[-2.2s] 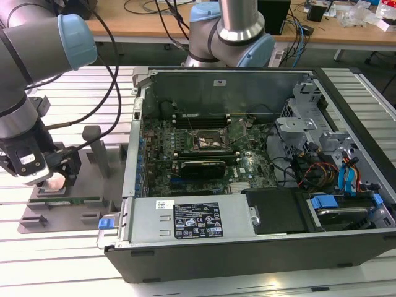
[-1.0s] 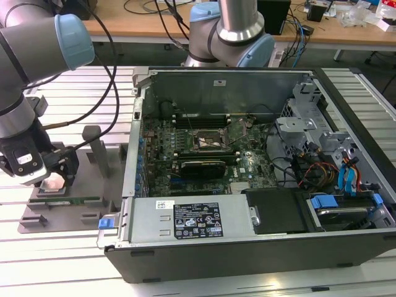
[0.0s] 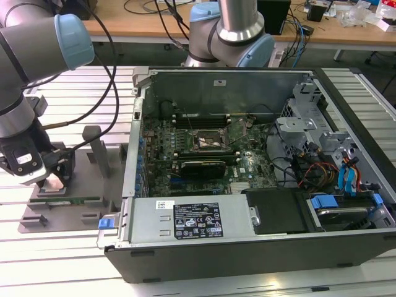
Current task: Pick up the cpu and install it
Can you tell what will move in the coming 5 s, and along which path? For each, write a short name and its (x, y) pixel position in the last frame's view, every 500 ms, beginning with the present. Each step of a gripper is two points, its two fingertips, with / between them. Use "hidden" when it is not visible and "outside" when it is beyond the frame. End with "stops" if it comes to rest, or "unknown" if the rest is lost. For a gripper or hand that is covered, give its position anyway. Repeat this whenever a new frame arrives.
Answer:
silver square CPU: (54, 182) (54, 182) (54, 182) (54, 182) (54, 182) (52, 180) (51, 179) (49, 177) (48, 175) (47, 173) (46, 171)
gripper: (67, 187)/(45, 187) (67, 187)/(46, 187) (67, 187)/(46, 188) (67, 187)/(46, 188) (67, 187)/(46, 188) (67, 187)/(46, 188) (65, 183)/(43, 184) (64, 181)/(42, 182) (63, 180)/(41, 181) (62, 178)/(39, 179) (60, 176)/(38, 177)

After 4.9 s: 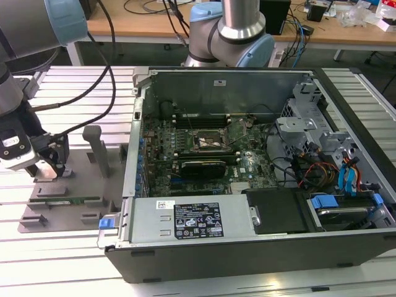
silver square CPU: (46, 171) (45, 170) (44, 168) (41, 166) (40, 164) (37, 161) (35, 158) (33, 154) (29, 150) (25, 145) (22, 140)
gripper: (61, 177)/(38, 178) (59, 175)/(36, 176) (58, 173)/(35, 174) (57, 171)/(33, 171) (55, 168)/(31, 169) (53, 166)/(29, 166) (51, 162)/(26, 163) (49, 159)/(24, 159) (46, 154)/(20, 155) (43, 149)/(16, 150) (40, 145)/(13, 146)

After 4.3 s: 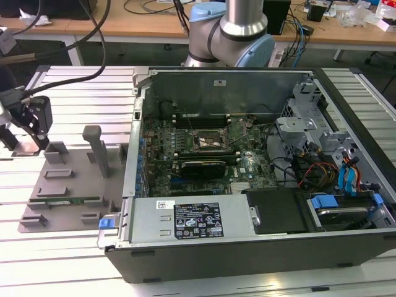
silver square CPU: (27, 147) (23, 142) (20, 137) (16, 132) (13, 126) (9, 120) (5, 114) (1, 108) (0, 101) (0, 93) (0, 87)
gripper: (44, 151)/(17, 152) (41, 147)/(15, 148) (38, 143)/(11, 144) (34, 137)/(6, 138) (31, 132)/(2, 133) (27, 126)/outside (22, 119)/outside (19, 113)/outside (13, 105)/outside (8, 97)/outside (5, 92)/outside

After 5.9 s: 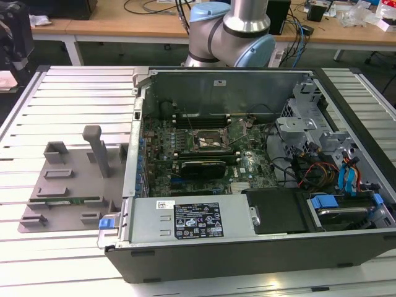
silver square CPU: (3, 82) (22, 79) (41, 77) (52, 75) (62, 74) (72, 73) (82, 73) (92, 72) (102, 72) (112, 71) (122, 71)
gripper: (24, 88)/outside (35, 87)/(2, 87) (57, 85)/(25, 85) (69, 83)/(38, 83) (77, 82)/(46, 82) (88, 81)/(58, 81) (96, 80)/(66, 80) (111, 78)/(82, 79) (122, 77)/(93, 78) (133, 76)/(104, 76) (138, 76)/(109, 77)

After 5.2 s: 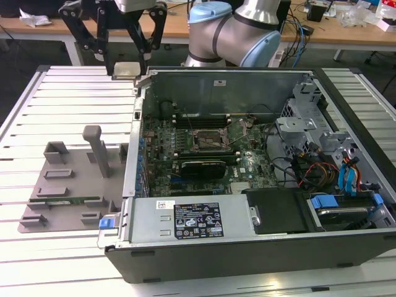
silver square CPU: (126, 71) (138, 72) (150, 73) (160, 75) (168, 77) (177, 78) (185, 80) (194, 82) (201, 84) (206, 87) (211, 89)
gripper: (142, 78)/(114, 78) (152, 79)/(124, 80) (162, 80)/(135, 81) (174, 82)/(148, 82) (187, 83)/(161, 83) (194, 84)/(168, 84) (199, 87)/(174, 87) (206, 89)/(181, 89) (212, 91)/(188, 91) (217, 93)/(193, 93) (222, 96)/(199, 96)

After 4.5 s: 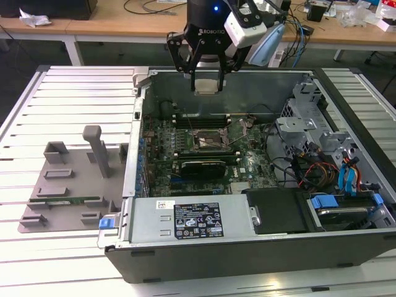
silver square CPU: (206, 87) (211, 89) (215, 90) (218, 92) (221, 94) (223, 97) stops
gripper: (217, 93)/(193, 93) (222, 96)/(199, 96) (225, 97)/(203, 97) (228, 98)/(206, 98) (231, 100)/(209, 100) (232, 104)/(211, 104) stops

